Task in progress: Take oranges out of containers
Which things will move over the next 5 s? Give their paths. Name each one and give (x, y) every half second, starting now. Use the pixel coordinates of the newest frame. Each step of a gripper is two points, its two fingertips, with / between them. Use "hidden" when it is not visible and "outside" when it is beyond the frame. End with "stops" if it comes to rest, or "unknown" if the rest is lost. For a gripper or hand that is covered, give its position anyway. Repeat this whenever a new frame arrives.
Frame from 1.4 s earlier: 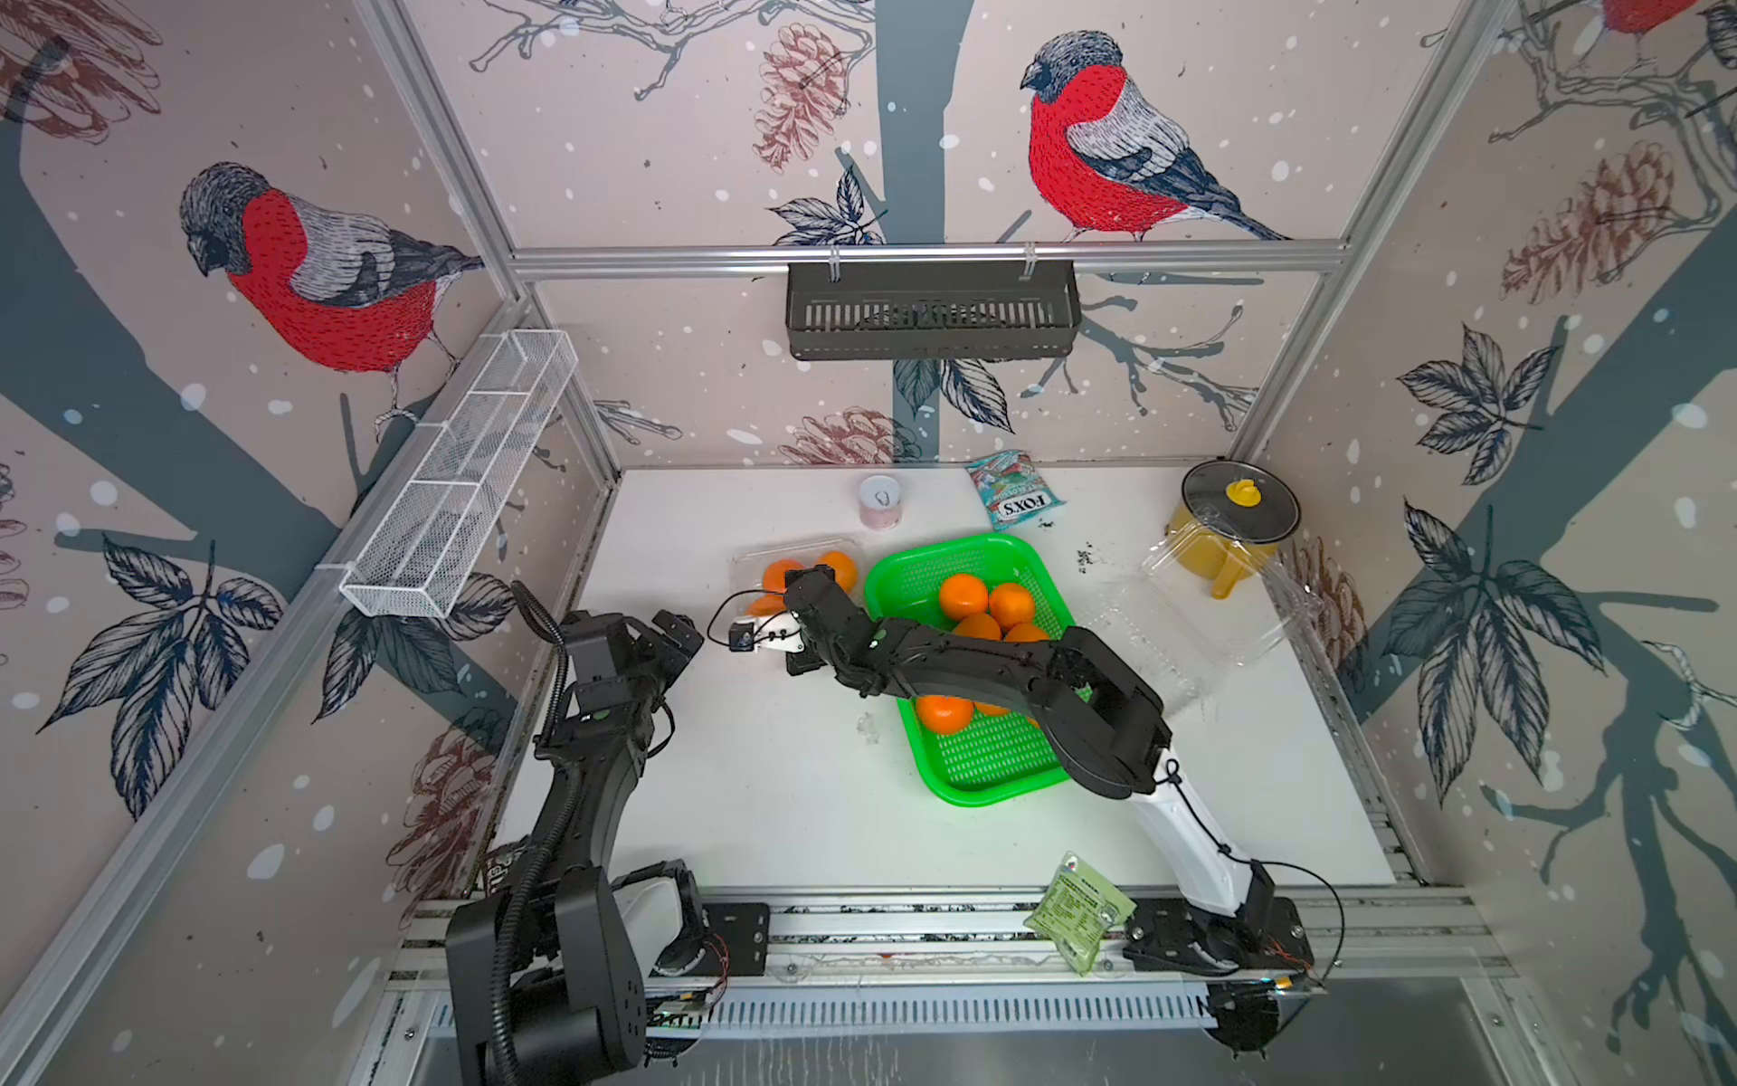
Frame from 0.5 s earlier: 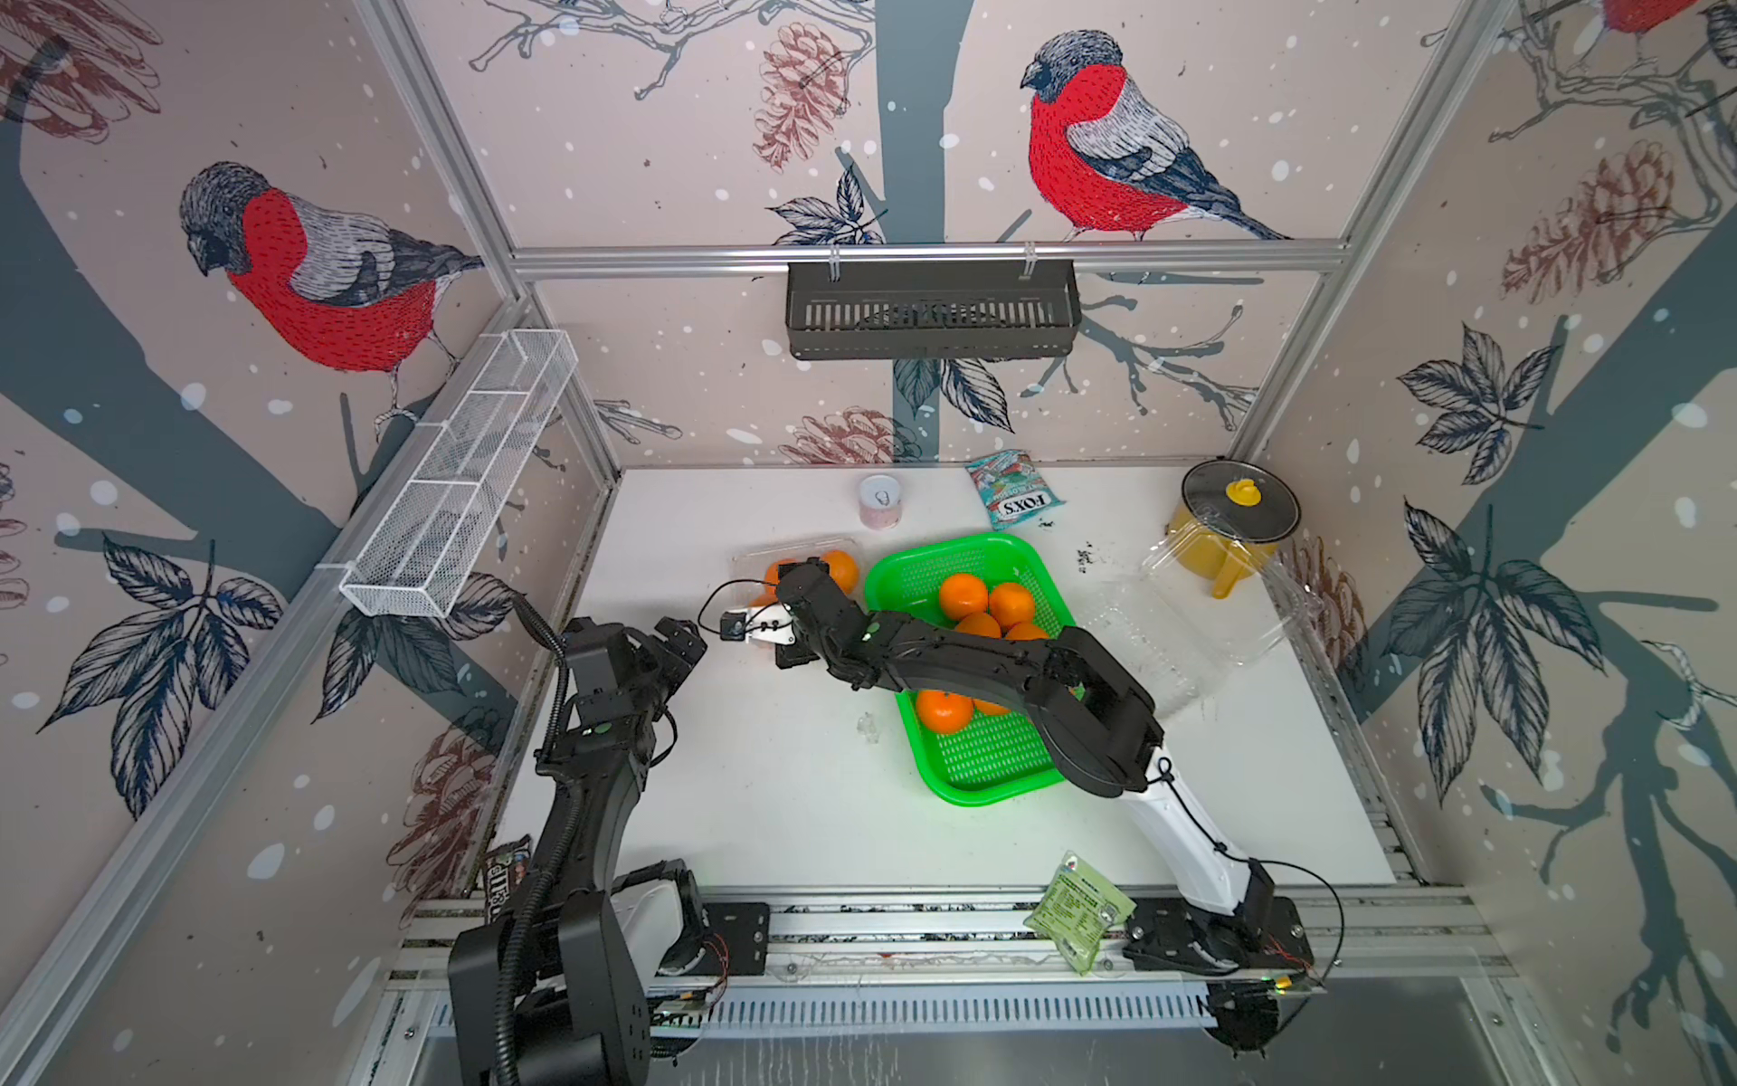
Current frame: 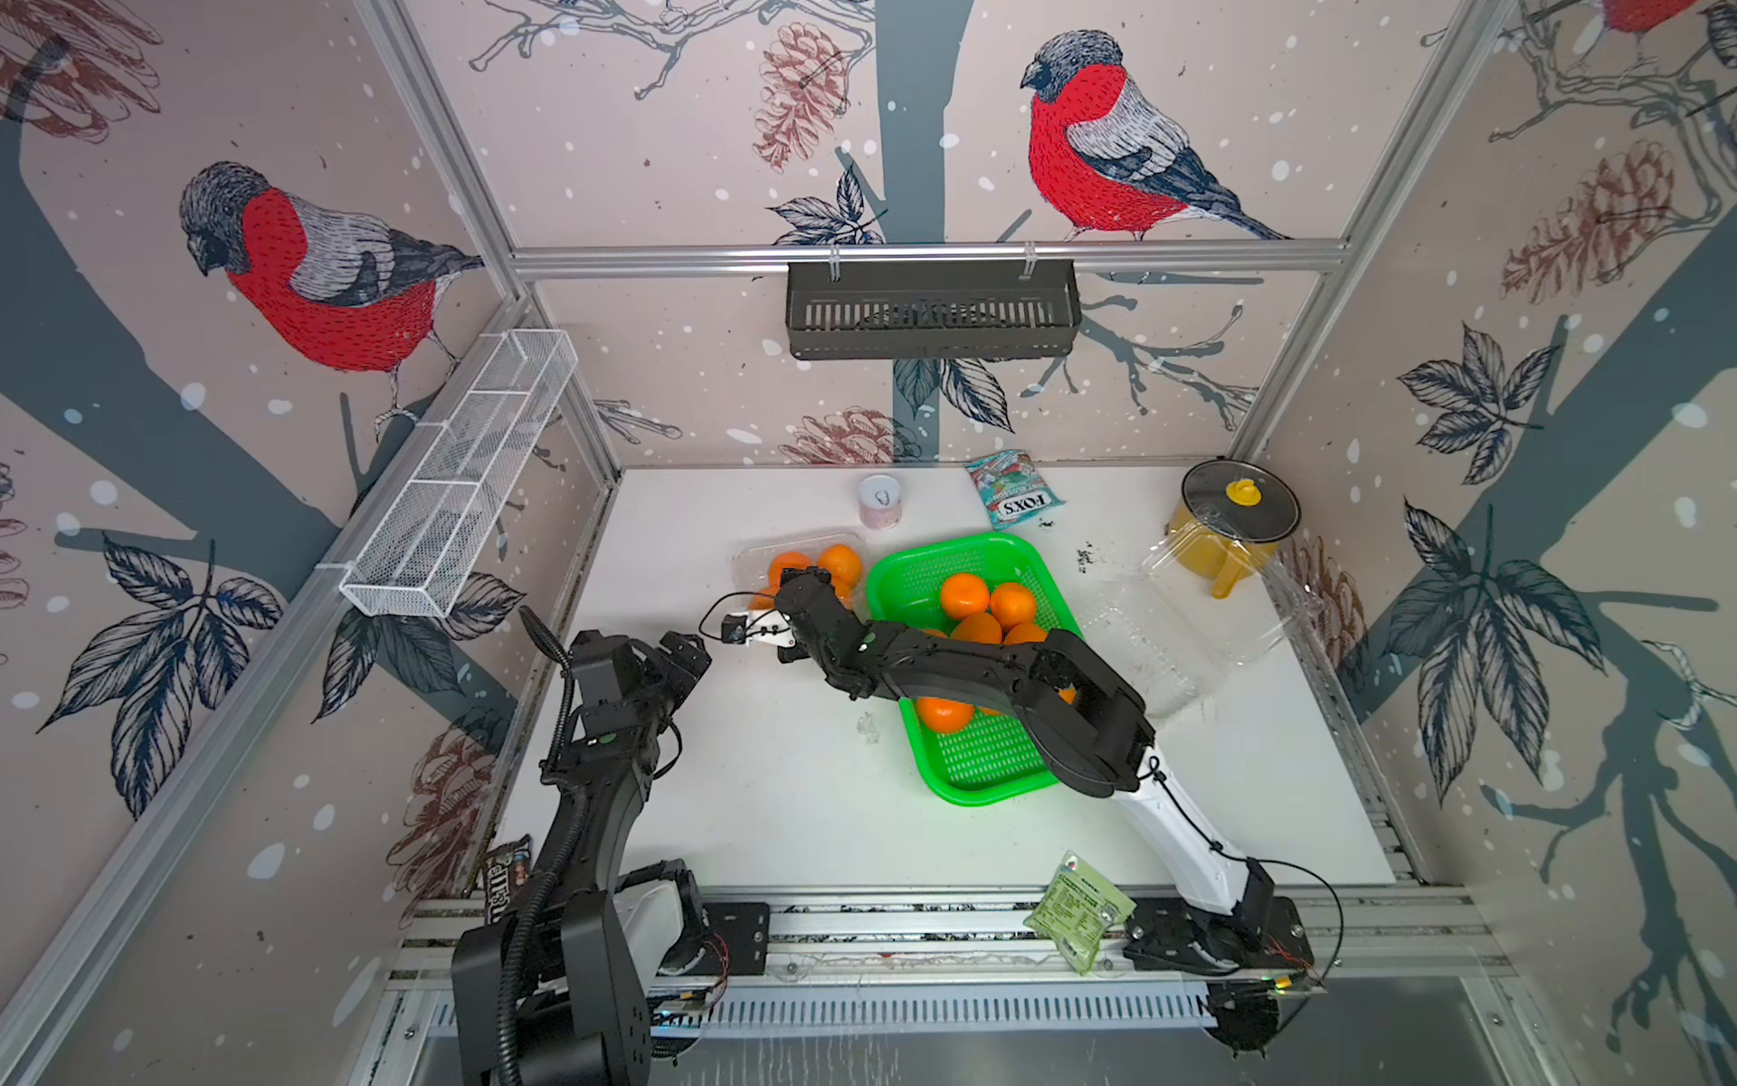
robot's left gripper: (665, 686)/(698, 639) (708, 698)/(728, 664) (739, 704)/(754, 675) (749, 676)/(766, 653) (771, 663)/(783, 641) (767, 657)/(779, 635) (763, 637)/(774, 615) (769, 668)/(781, 646) (768, 634)/(778, 615) (768, 655)/(779, 635) (777, 660)/(786, 639)
robot's right gripper: (784, 622)/(785, 571) (792, 612)/(792, 589) (775, 601)/(777, 585) (773, 608)/(776, 595) (774, 610)/(776, 599) (781, 611)/(783, 602) stops

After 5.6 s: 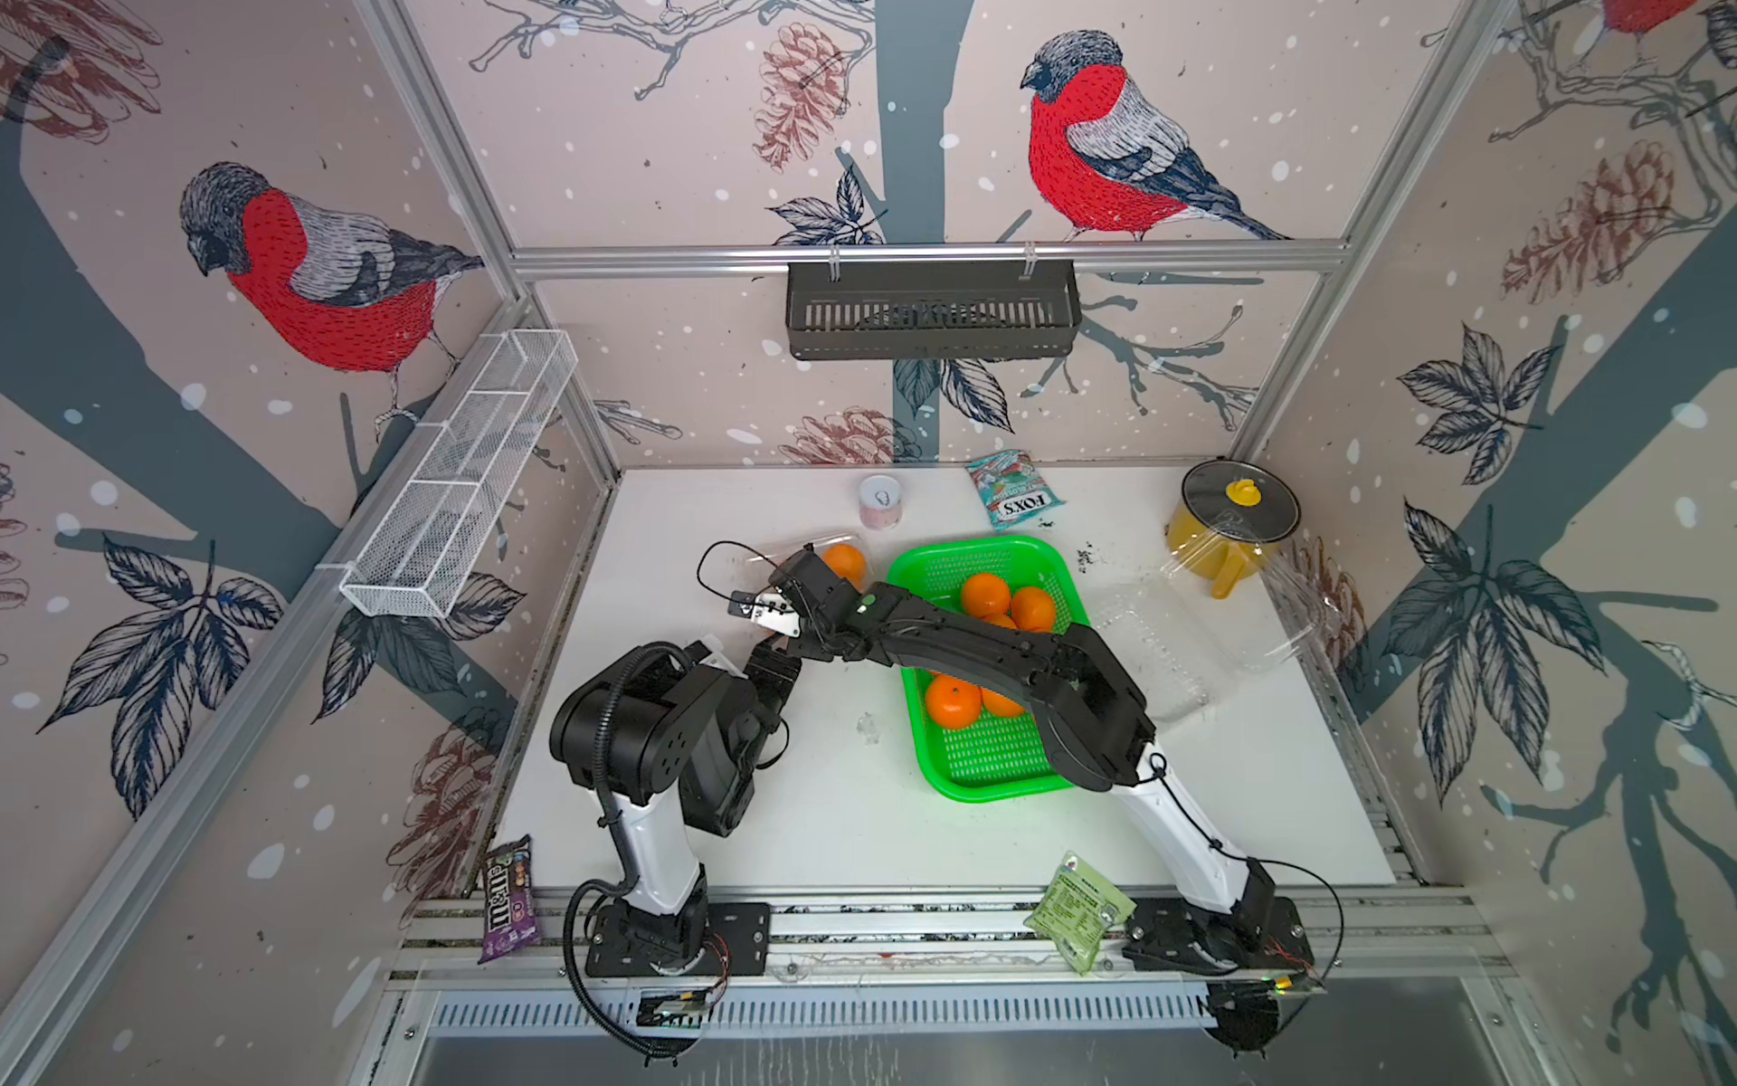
clear plastic clamshell container: (809, 581) (812, 581) (814, 570) (812, 567) (798, 576) (795, 578) (801, 573) (808, 567) (815, 561) (817, 551) (814, 538)
robot's left gripper: (783, 649)/(792, 628) (784, 667)/(790, 645) (781, 671)/(787, 649) (775, 648)/(783, 623) (723, 656)/(738, 619) (739, 656)/(757, 620) (763, 653)/(778, 620) (774, 644)/(788, 614) (750, 646)/(775, 614) (722, 601)/(767, 574) (724, 531)/(771, 503)
robot's right gripper: (792, 618)/(793, 615) (794, 613)/(794, 610) (803, 577)/(804, 569) (801, 582)/(802, 577) (782, 594)/(784, 589) (779, 601)/(780, 597) (782, 595)/(783, 591) (802, 561)/(803, 557) (826, 529)/(841, 474) (834, 483)/(865, 431) (872, 442)/(922, 400)

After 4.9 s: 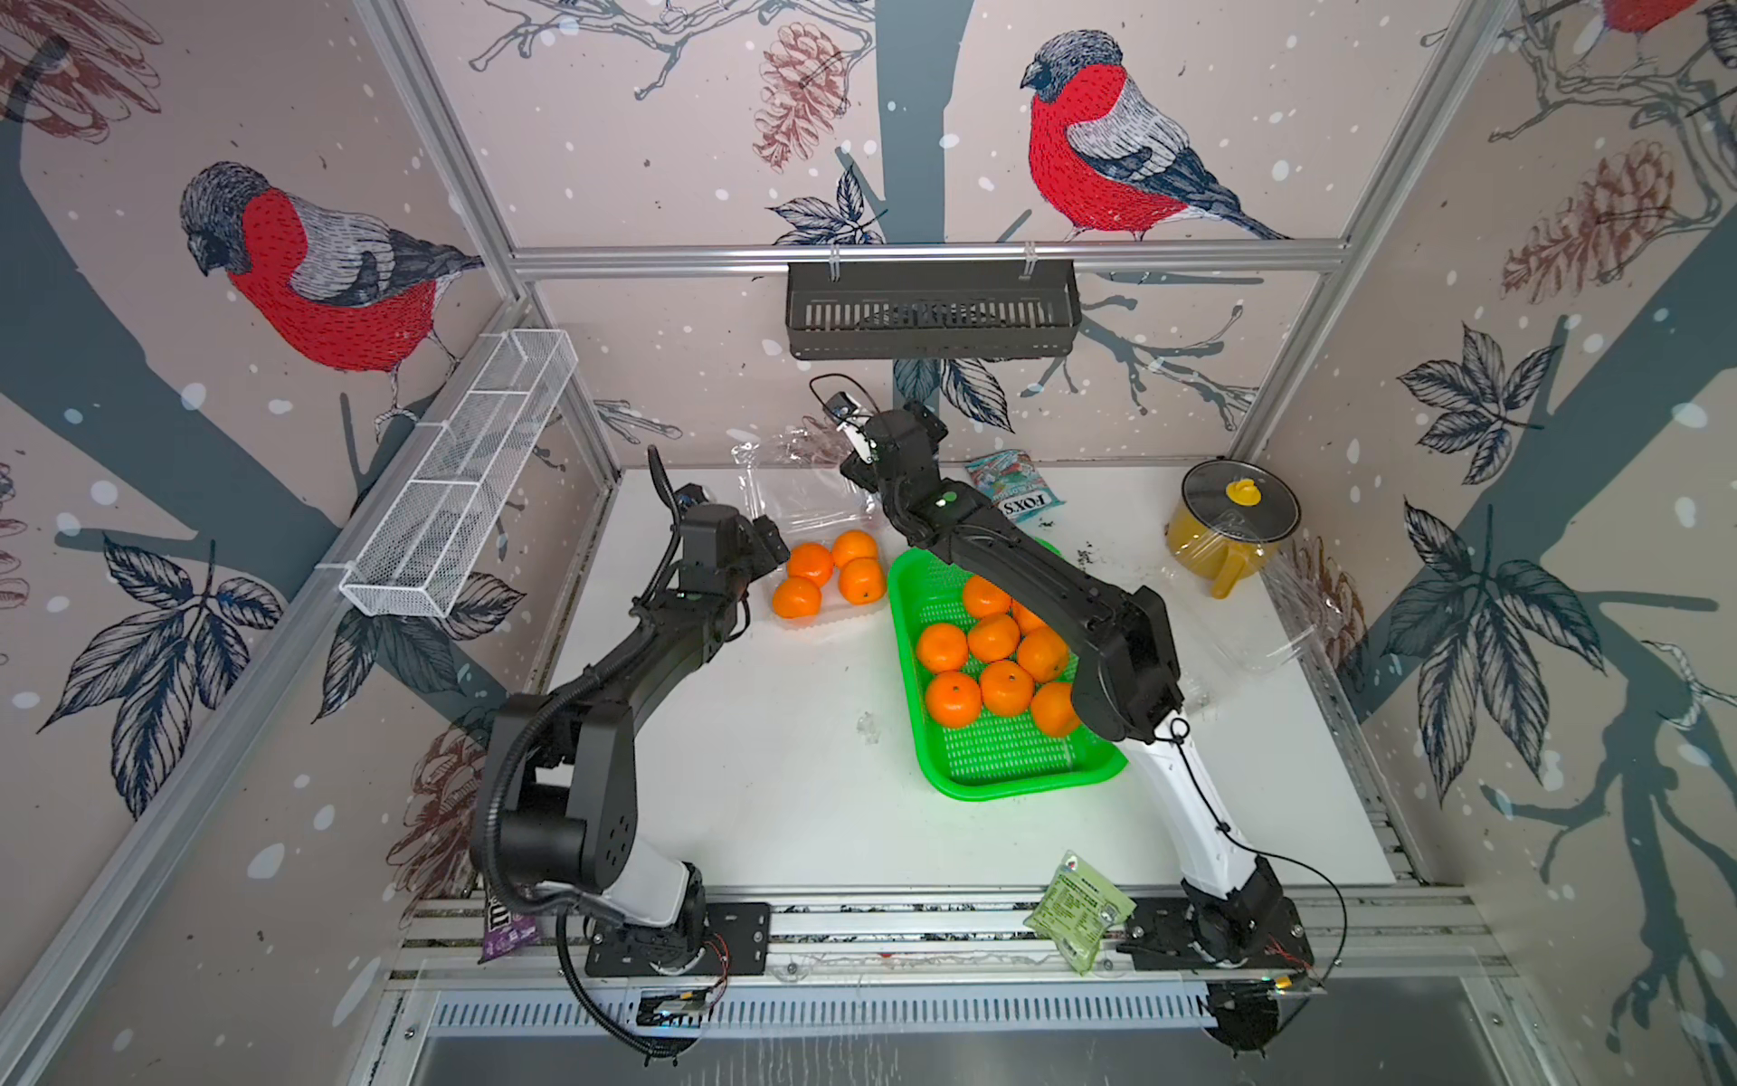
robot's left gripper: (726, 551)/(773, 525) (697, 539)/(744, 508) (650, 644)/(703, 600) (630, 657)/(687, 614) (648, 660)/(705, 620) (652, 661)/(708, 621) (659, 661)/(714, 621) (672, 659)/(725, 621) (683, 665)/(735, 626) (690, 660)/(742, 620) (695, 619)/(739, 581)
robot's right gripper: (862, 443)/(910, 399) (882, 458)/(948, 425) (824, 559)/(881, 556) (793, 568)/(844, 568) (828, 569)/(874, 560) (844, 570)/(886, 557) (824, 577)/(865, 557) (842, 574)/(880, 551) (843, 576)/(873, 553) (825, 528)/(860, 502) (961, 594)/(1003, 580)

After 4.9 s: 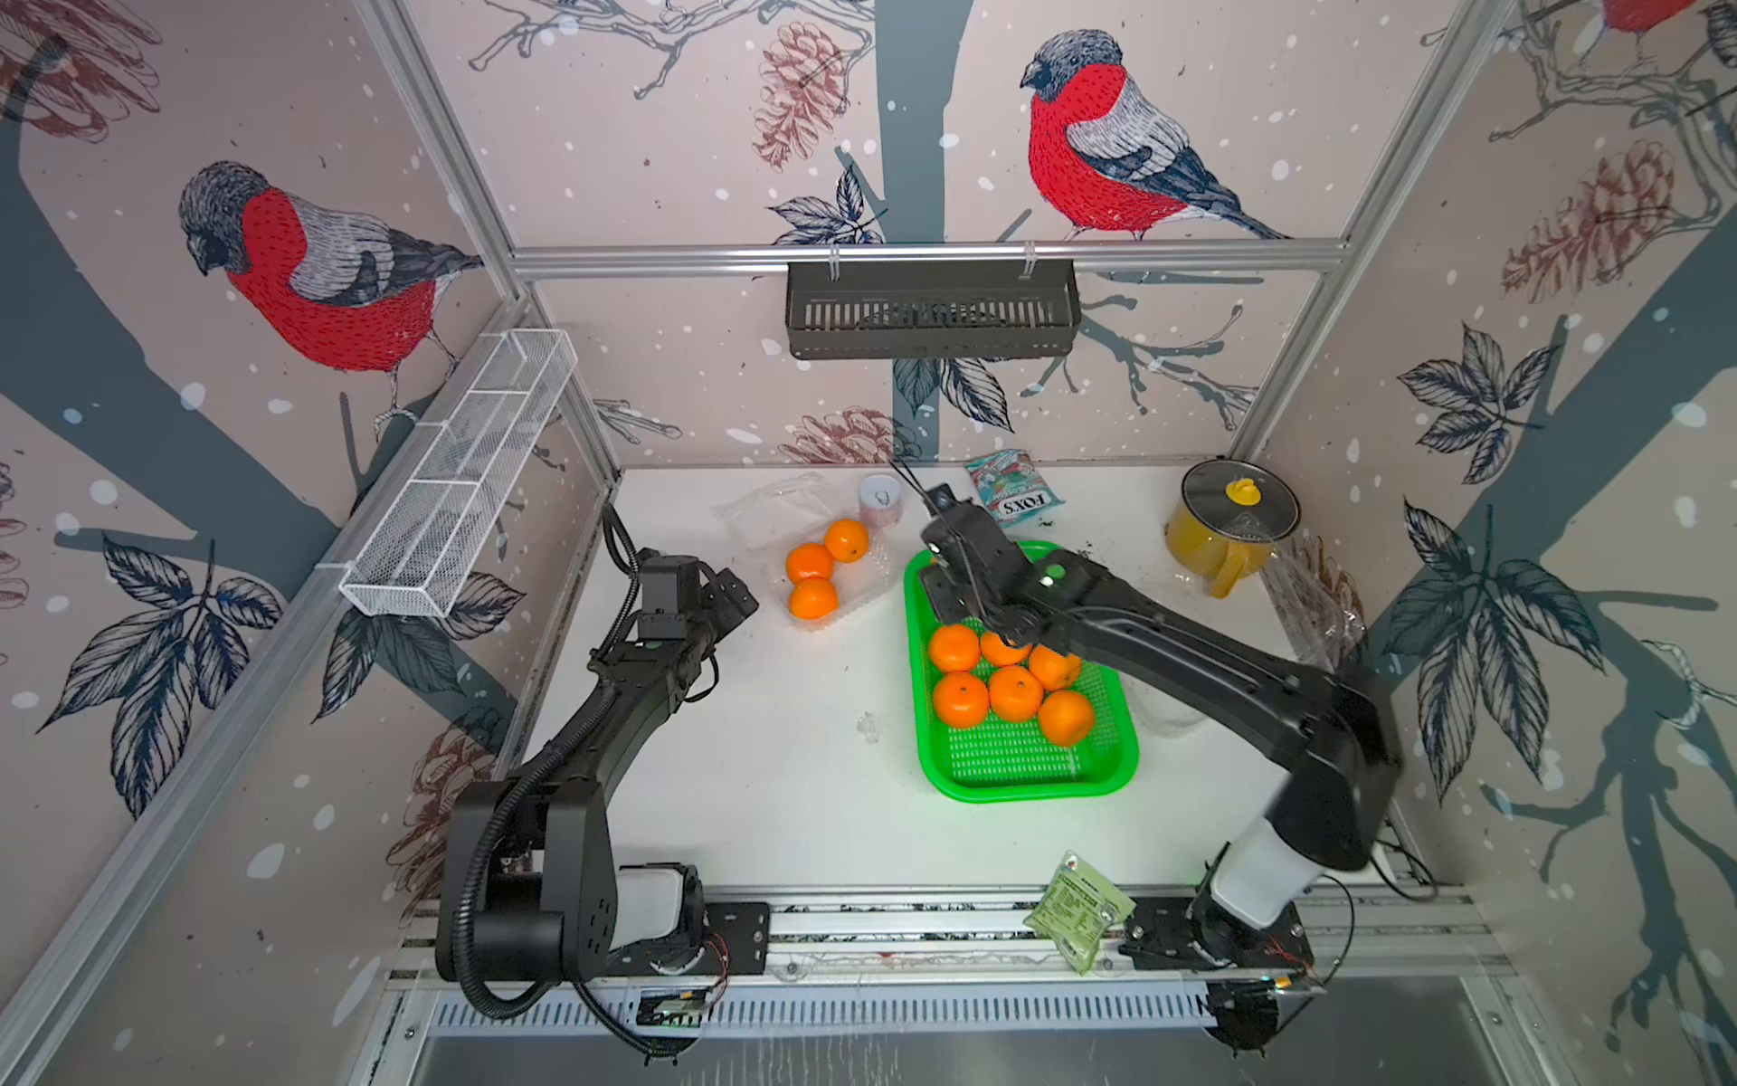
clear plastic clamshell container: (806, 551) (806, 551) (806, 551) (806, 551) (805, 558) (804, 569) (800, 587) (785, 629) (776, 654) stops
orange: (814, 600) (814, 600) (814, 600) (814, 600) (812, 608) (809, 622) (804, 643) (792, 692) (784, 722) hidden hidden
orange: (809, 565) (809, 565) (809, 565) (809, 565) (807, 572) (805, 585) (801, 604) (789, 649) (782, 676) hidden (800, 665)
orange: (847, 540) (847, 540) (847, 540) (847, 540) (845, 547) (841, 558) (838, 577) (835, 627) (838, 662) stops
robot's left gripper: (696, 624)/(743, 585) (709, 619)/(753, 579) (715, 607)/(749, 577) (747, 583)/(772, 562) (760, 573)/(771, 562) (766, 573)/(767, 572) (756, 626)/(757, 625) (731, 684)/(732, 682) (699, 695)/(735, 665) (615, 672)/(674, 627) (575, 680)/(643, 637)
robot's right gripper: (932, 576)/(974, 557) (944, 599)/(979, 593) (929, 602)/(978, 594) (948, 579)/(1011, 561) (995, 597)/(1062, 576) (1027, 593)/(1099, 576) (1012, 598)/(1081, 577) (901, 630)/(960, 593) (806, 708)/(866, 675) (745, 726)/(798, 700) (756, 727)/(803, 703)

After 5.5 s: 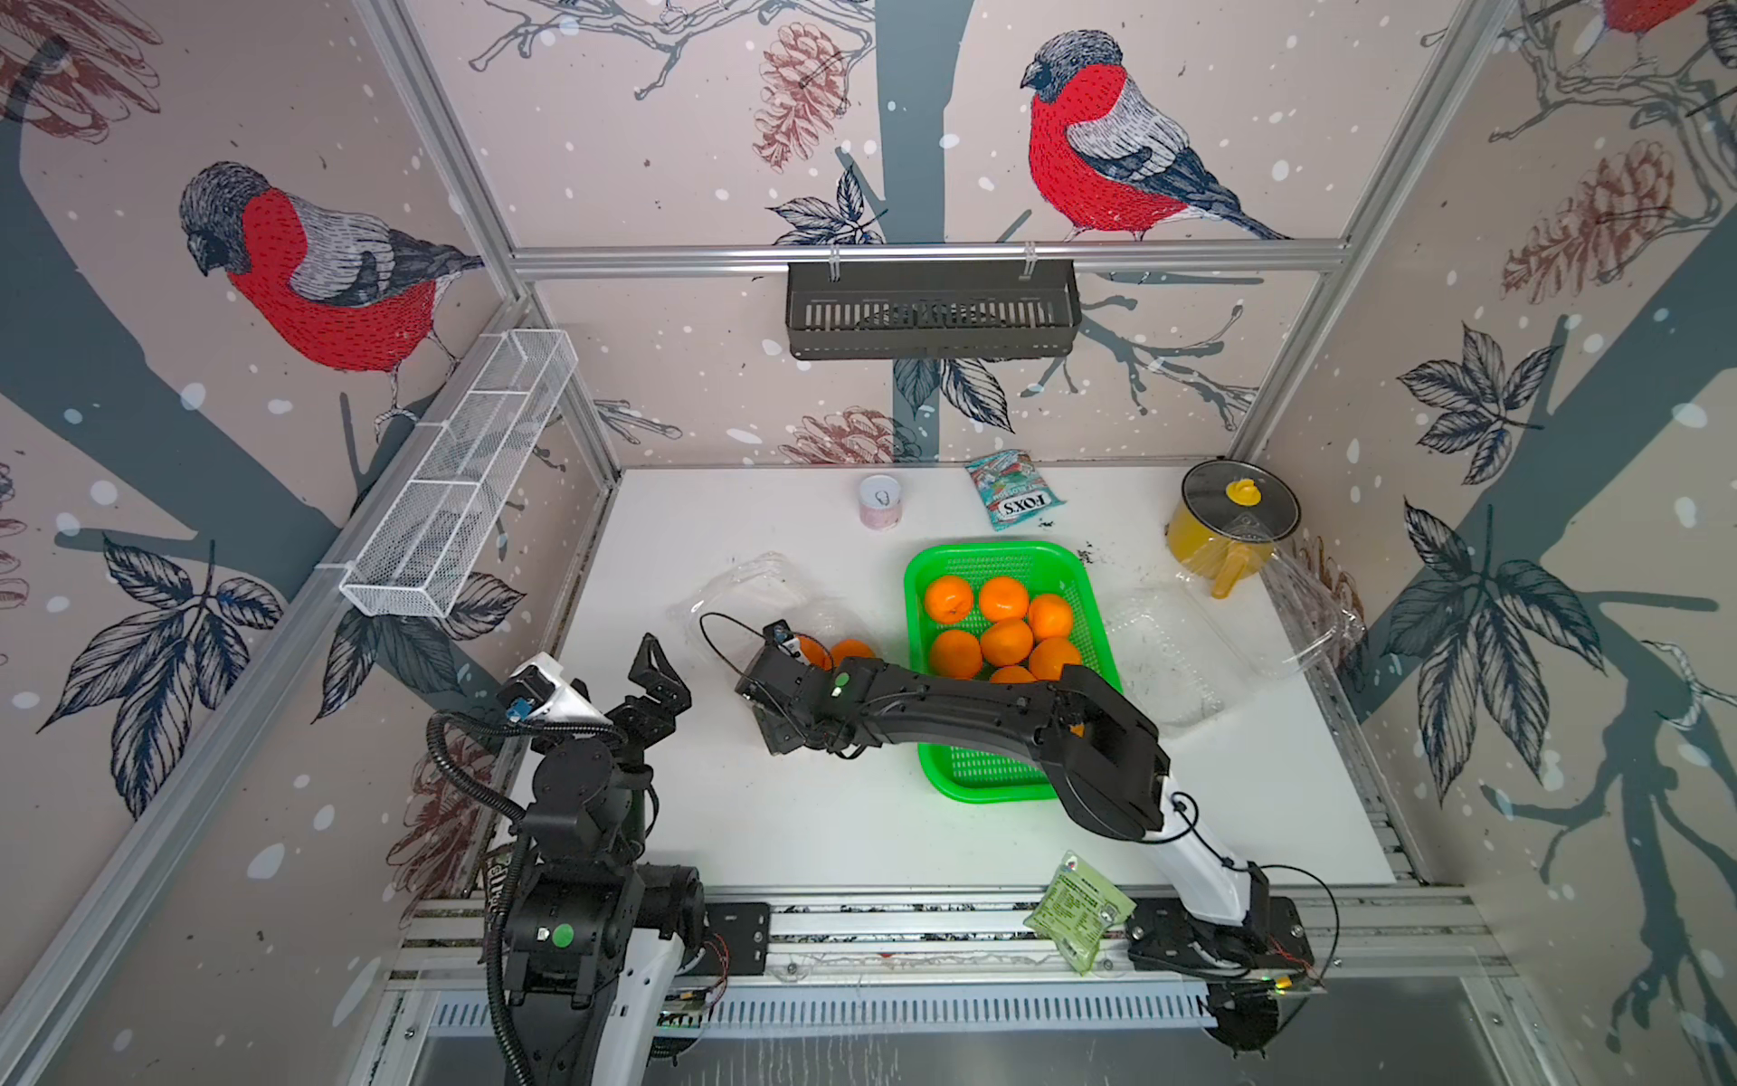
robot's left gripper: (583, 678)/(651, 637) (592, 675)/(660, 637) (609, 670)/(676, 635) (610, 669)/(677, 635) (609, 669)/(677, 635) (630, 668)/(692, 631) (662, 665)/(721, 630) (734, 667)/(771, 634) (747, 680)/(787, 648) (782, 681)/(815, 643) (796, 685)/(819, 641)
robot's right gripper: (769, 720)/(818, 696) (783, 701)/(823, 679) (882, 671)/(927, 648) (996, 722)/(1040, 713) (1003, 748)/(1059, 734) (983, 696)/(1055, 679) (867, 625)/(929, 587) (977, 597)/(1052, 572) (1013, 600)/(1087, 579) stops

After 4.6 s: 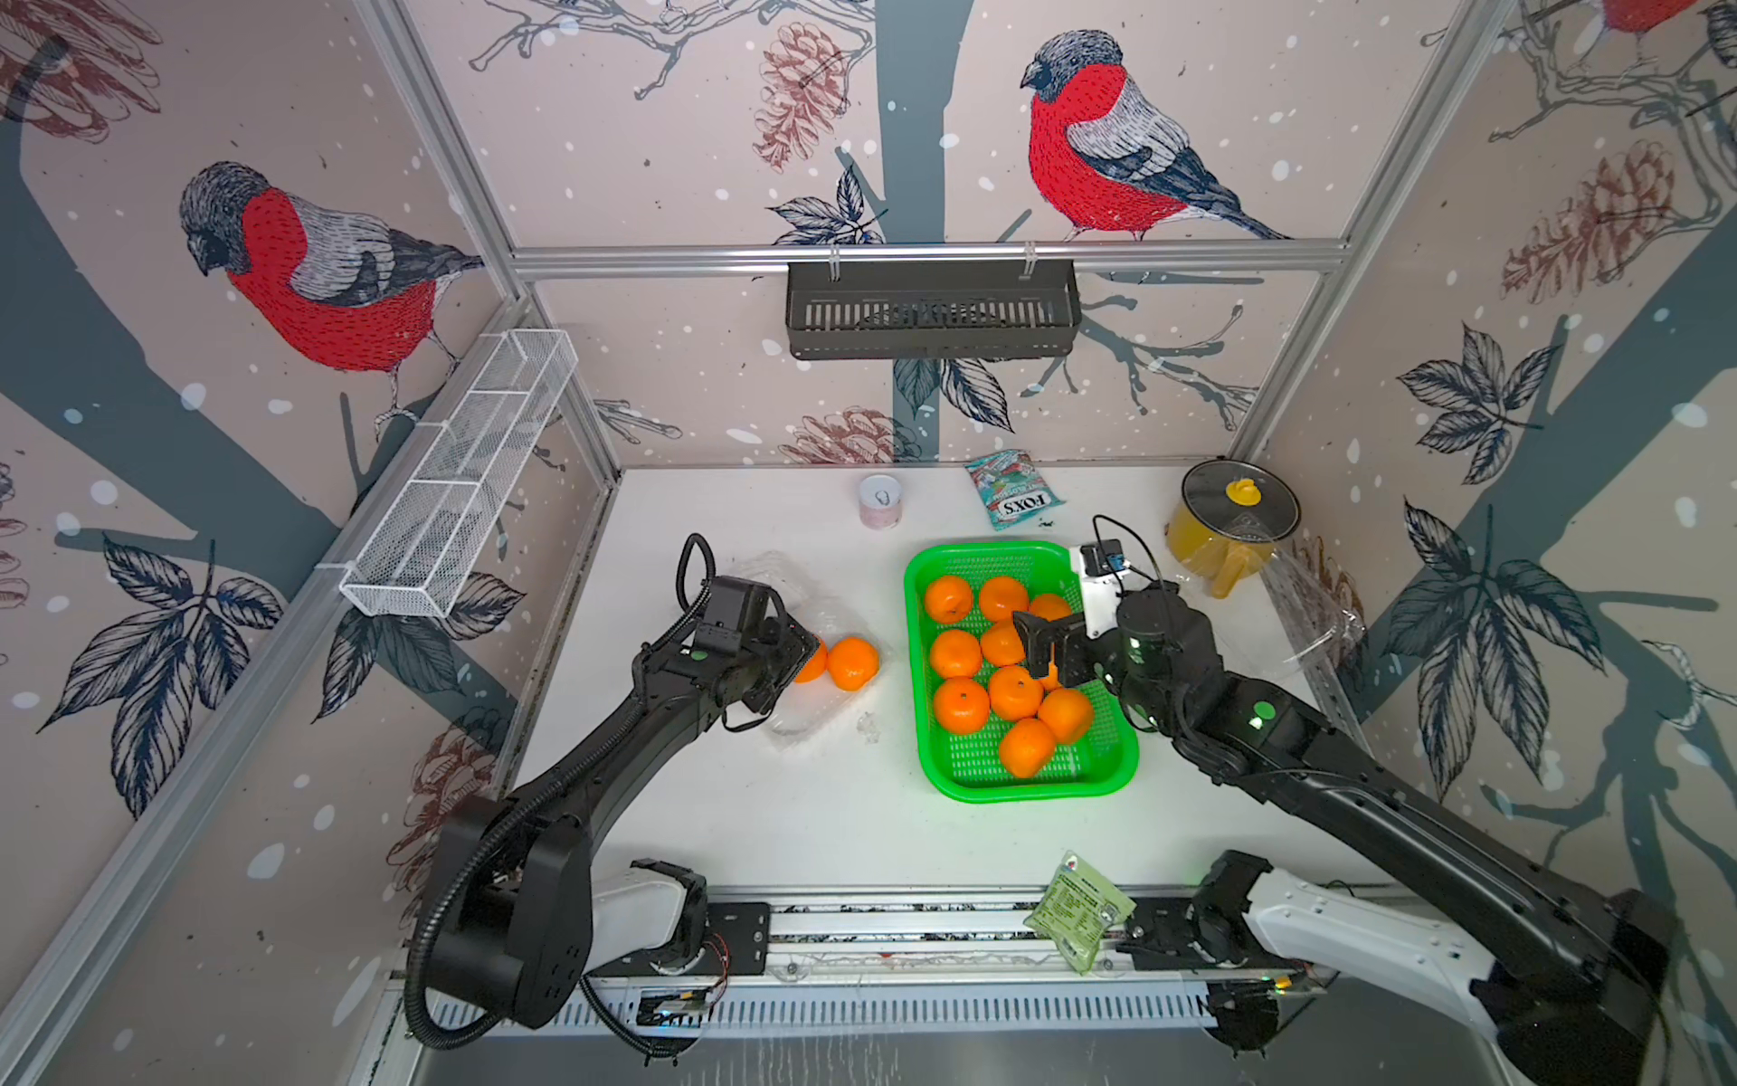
orange: (801, 657) (801, 657) (820, 643) (869, 608) (898, 586) hidden hidden hidden (980, 760) stops
robot's left gripper: (786, 679)/(816, 640) (794, 684)/(816, 639) (800, 679)/(817, 641) (820, 621)/(832, 611) (923, 631)/(950, 641) (975, 717)/(996, 738) (967, 742)/(986, 767) (951, 698)/(995, 747) (789, 613)/(843, 612) (818, 613)/(871, 619) (825, 643)/(874, 649)
robot's right gripper: (1016, 615)/(1087, 594) (1017, 611)/(1087, 591) (1017, 611)/(1088, 591) (1028, 610)/(1100, 591) (1105, 585)/(1186, 581) (1106, 594)/(1185, 592) (1098, 603)/(1174, 599) (1098, 605)/(1175, 600) (1091, 613)/(1165, 606) stops

